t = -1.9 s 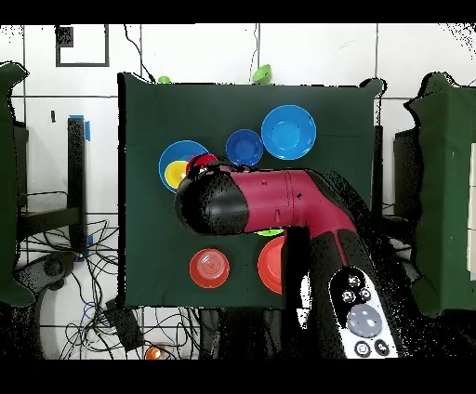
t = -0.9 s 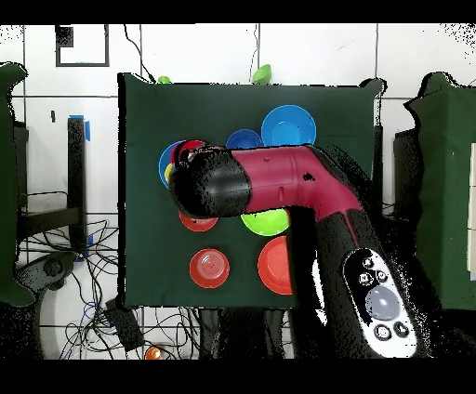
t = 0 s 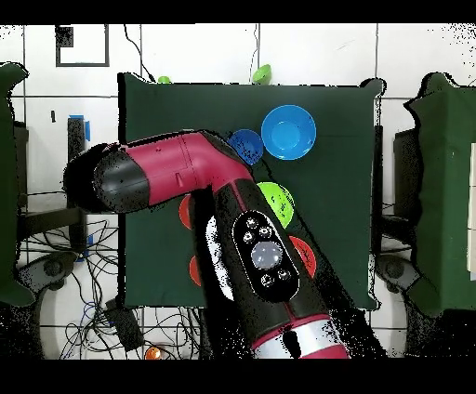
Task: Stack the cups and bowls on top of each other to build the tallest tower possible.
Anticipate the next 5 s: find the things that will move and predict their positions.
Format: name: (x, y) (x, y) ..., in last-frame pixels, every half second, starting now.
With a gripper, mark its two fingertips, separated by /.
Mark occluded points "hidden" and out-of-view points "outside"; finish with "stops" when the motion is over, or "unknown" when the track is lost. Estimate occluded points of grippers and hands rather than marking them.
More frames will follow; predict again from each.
red cup: hidden (129, 157) (145, 155) (165, 154) (185, 160) (191, 178) (185, 190) (172, 193) hidden hidden hidden
gripper: (134, 154)/(134, 154) (145, 152)/(145, 152) (164, 154)/(164, 154) (188, 150)/(188, 150) (208, 155)/(208, 155) (208, 176)/(208, 176) (202, 189)/(202, 189) (193, 189)/(193, 189) (177, 189)/(177, 189) (178, 189)/(178, 189) (181, 193)/(181, 193)

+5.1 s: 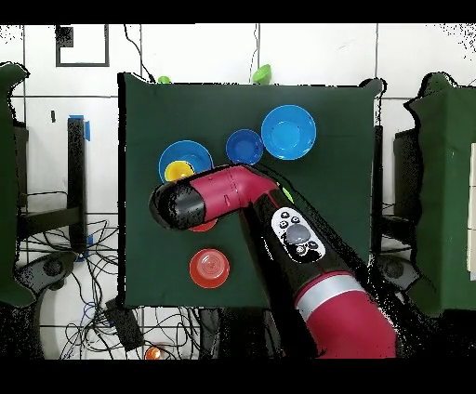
yellow cup: (179, 175) (179, 167) (179, 163) hidden (179, 171) hidden hidden hidden hidden hidden hidden
gripper: (181, 192)/(181, 192) (179, 182)/(179, 182) (179, 175)/(179, 175) (184, 176)/(184, 176) (184, 176)/(184, 176) (184, 176)/(184, 176) (184, 168)/(184, 168) (185, 159)/(185, 159) (187, 159)/(187, 159) stops

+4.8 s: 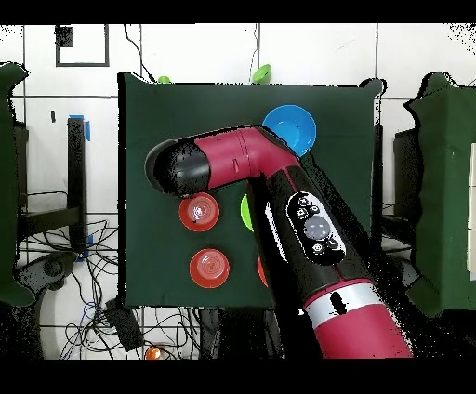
gripper: (188, 160)/(188, 160) (187, 167)/(187, 167) (188, 171)/(188, 171) (187, 168)/(187, 168) (177, 165)/(177, 165) (177, 164)/(177, 164) (178, 164)/(178, 164) (178, 162)/(178, 162) (179, 162)/(179, 162) (179, 162)/(179, 162) (181, 166)/(181, 166)

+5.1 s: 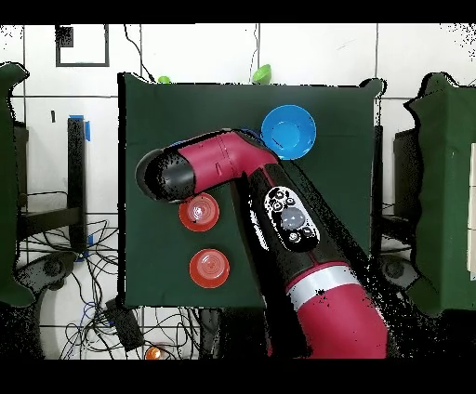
gripper: (181, 167)/(181, 167) (180, 168)/(183, 168) (175, 169)/(190, 166) (177, 168)/(193, 165) (188, 163)/(205, 161) (221, 158)/(239, 157) (244, 159)/(261, 158) (231, 141)/(247, 140) (223, 128)/(238, 127) (232, 130)/(247, 128) (244, 134)/(259, 132)

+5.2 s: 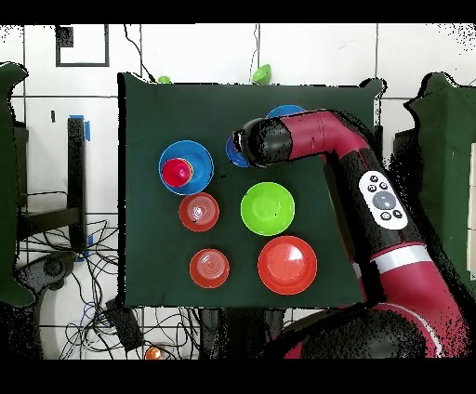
small dark blue bowl: (245, 147) (245, 147) (245, 147) (245, 147) (245, 147) (245, 147) (245, 147) (243, 148) (241, 152) (241, 156) (242, 158)
large light blue bowl: (289, 132) (289, 132) (289, 132) (289, 132) (289, 132) (289, 132) (289, 132) (287, 136) (279, 143) (272, 148) (273, 151)
gripper: (246, 137)/(260, 135) (241, 142)/(255, 140) (238, 147)/(252, 144) (242, 142)/(256, 138) (249, 137)/(264, 134) (254, 139)/(269, 136) (260, 146)/(274, 143) (256, 155)/(270, 152) (246, 162)/(259, 160) (250, 159)/(258, 157) (252, 153)/(254, 153)

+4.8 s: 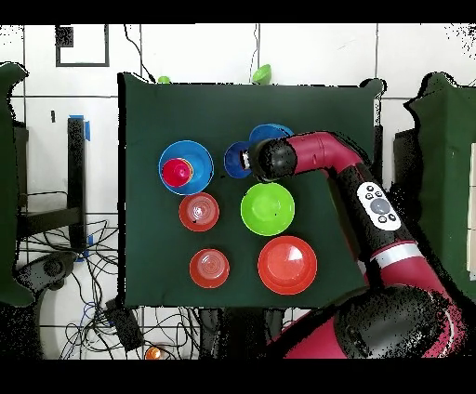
small dark blue bowl: (242, 159) (240, 158) (244, 151) (248, 147) (242, 151) (226, 164) (210, 178) (182, 189) (147, 198) (143, 199) (156, 190)
large light blue bowl: (272, 149) (274, 153) (284, 133) stops
gripper: (253, 155)/(254, 154) (252, 153)/(254, 153) (261, 144)/(261, 144) (267, 142)/(267, 142) (259, 144)/(259, 144) (244, 156)/(244, 156) (231, 173)/(231, 173) (206, 184)/(206, 184) (164, 186)/(164, 186) (157, 188)/(157, 188) (176, 178)/(176, 178)

